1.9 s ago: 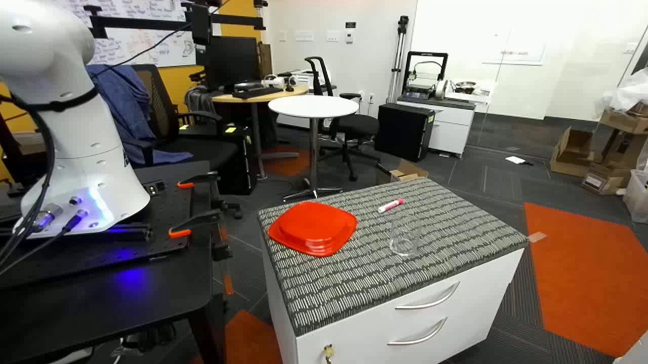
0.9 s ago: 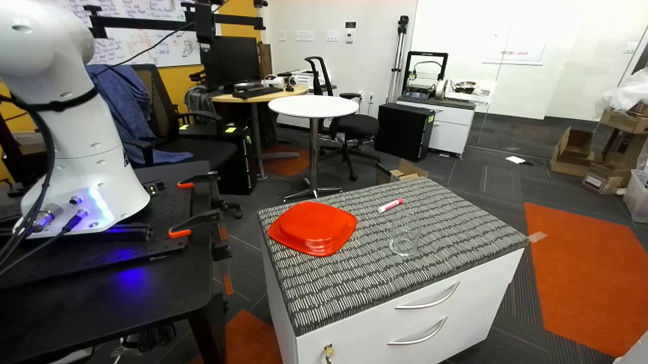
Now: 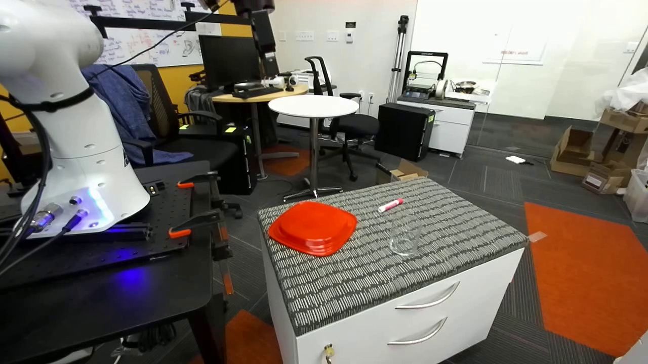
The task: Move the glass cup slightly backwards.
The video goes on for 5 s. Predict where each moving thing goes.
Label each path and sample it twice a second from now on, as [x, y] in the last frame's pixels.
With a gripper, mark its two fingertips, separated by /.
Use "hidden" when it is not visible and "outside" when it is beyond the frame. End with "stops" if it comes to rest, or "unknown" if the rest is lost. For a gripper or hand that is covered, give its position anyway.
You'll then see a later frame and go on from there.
gripper: [277, 75]/[273, 77] [312, 97]/[306, 96] [342, 121]/[334, 116] [355, 151]/[346, 144] [357, 171]/[348, 162] [359, 173]/[350, 164] [367, 182]/[357, 170] [383, 192]/[369, 179] [400, 199]/[383, 187] [404, 207]/[386, 194] [404, 214]/[386, 201]

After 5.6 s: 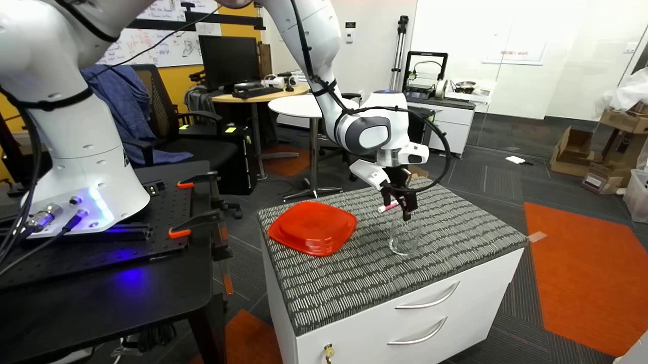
clear glass cup: [405, 235] [405, 235] [405, 235] [406, 235] [406, 232] [404, 223] [402, 214] [392, 202] [378, 190] [367, 185] [359, 182]
gripper: [407, 219]/[389, 206] [408, 223]/[390, 210] [406, 227]/[389, 214] [401, 229]/[394, 224] [400, 229]/[399, 228] [403, 225]/[402, 224] [399, 211]/[398, 210] [385, 196]/[384, 196] [370, 186]/[369, 185] [359, 183]/[358, 183] [351, 179]/[350, 179]

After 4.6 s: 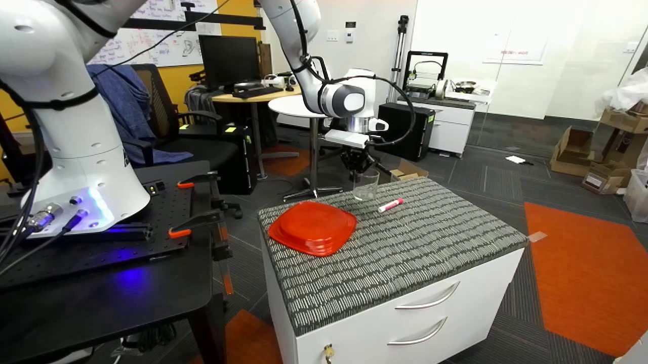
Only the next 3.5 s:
clear glass cup: [366, 184] [357, 182] [353, 183] [352, 188] [352, 192] stops
gripper: [357, 182]/[356, 182] [349, 179]/[348, 179] [345, 179]/[344, 179] [344, 187]/[343, 186] [352, 189]/[344, 187] [362, 186]/[342, 182] [362, 175]/[342, 170] [366, 161]/[349, 156]

